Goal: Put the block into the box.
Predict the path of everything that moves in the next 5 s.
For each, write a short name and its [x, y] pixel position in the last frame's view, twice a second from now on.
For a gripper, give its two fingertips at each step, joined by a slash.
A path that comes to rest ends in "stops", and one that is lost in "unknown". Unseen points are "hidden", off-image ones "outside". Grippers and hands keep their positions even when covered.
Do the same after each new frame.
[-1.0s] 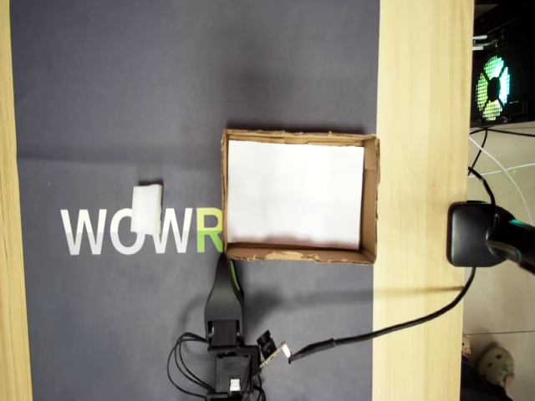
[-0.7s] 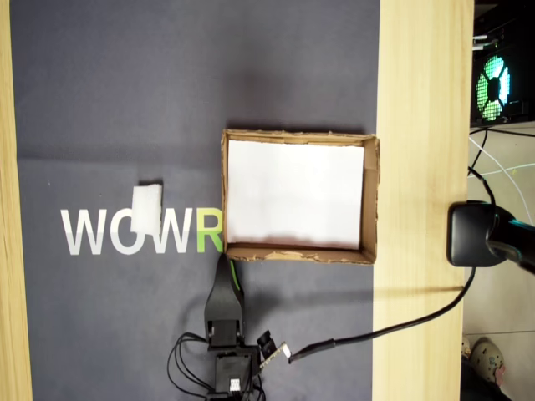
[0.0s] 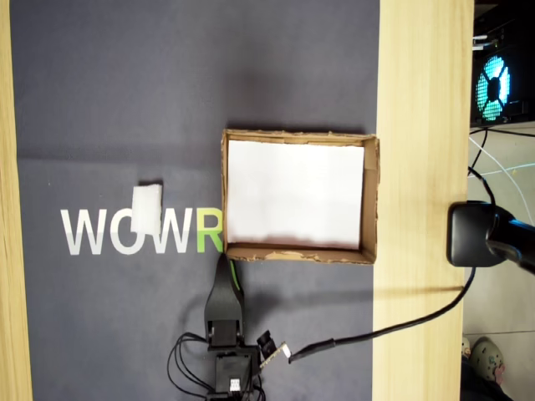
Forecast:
white foam block: [147, 209] [147, 209] [147, 209] [147, 209] [147, 209] [147, 209] [143, 203] [134, 189] [129, 179] stops
black robot gripper: [222, 253]/[227, 256] [218, 249]/[228, 251] [214, 232]/[227, 246] [192, 248]/[210, 272] [178, 245]/[206, 272] [157, 231]/[191, 255] [139, 214]/[177, 235] [130, 197]/[167, 216] [122, 185]/[159, 204] [117, 179]/[155, 202] [109, 175]/[146, 203]

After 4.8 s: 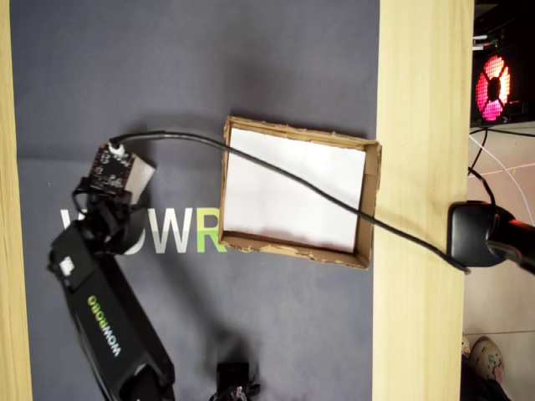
white foam block: [133, 179] hidden hidden hidden hidden hidden [115, 185] [115, 185] hidden hidden [151, 133]
black robot gripper: [107, 183]/[145, 206] [112, 162]/[147, 199] [119, 147]/[150, 194] [128, 148]/[153, 194] [132, 151]/[153, 190] [130, 149]/[149, 183] [95, 138]/[129, 191] [94, 153]/[127, 205] [105, 158]/[127, 197] [106, 138]/[123, 165] [134, 103]/[151, 136]

